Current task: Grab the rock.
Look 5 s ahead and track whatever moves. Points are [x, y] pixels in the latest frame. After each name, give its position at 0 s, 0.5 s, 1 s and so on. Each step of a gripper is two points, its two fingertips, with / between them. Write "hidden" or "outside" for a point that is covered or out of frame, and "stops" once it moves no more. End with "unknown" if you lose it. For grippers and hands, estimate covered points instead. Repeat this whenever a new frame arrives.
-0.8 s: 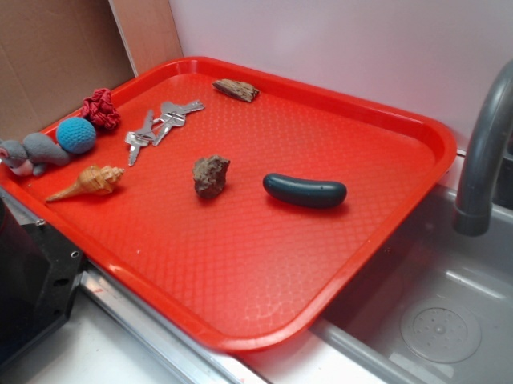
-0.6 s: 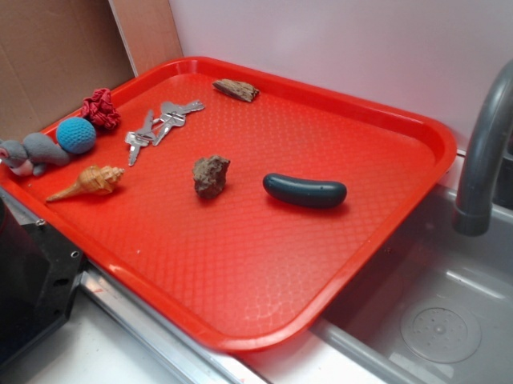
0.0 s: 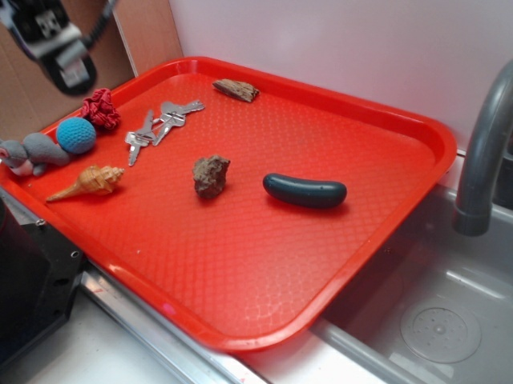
dark green toy cucumber: [305, 191] [306, 191] [311, 192] [316, 193] stops
robot's right gripper: [55, 60]/[87, 81] [126, 130]/[149, 163] [218, 135]/[245, 166] [214, 136]/[238, 165] [165, 112]/[187, 142] [202, 147]/[223, 177] [209, 141]/[229, 171] [208, 140]/[229, 169] [206, 130]/[233, 160] [206, 130]/[233, 161] [189, 143]/[215, 172]

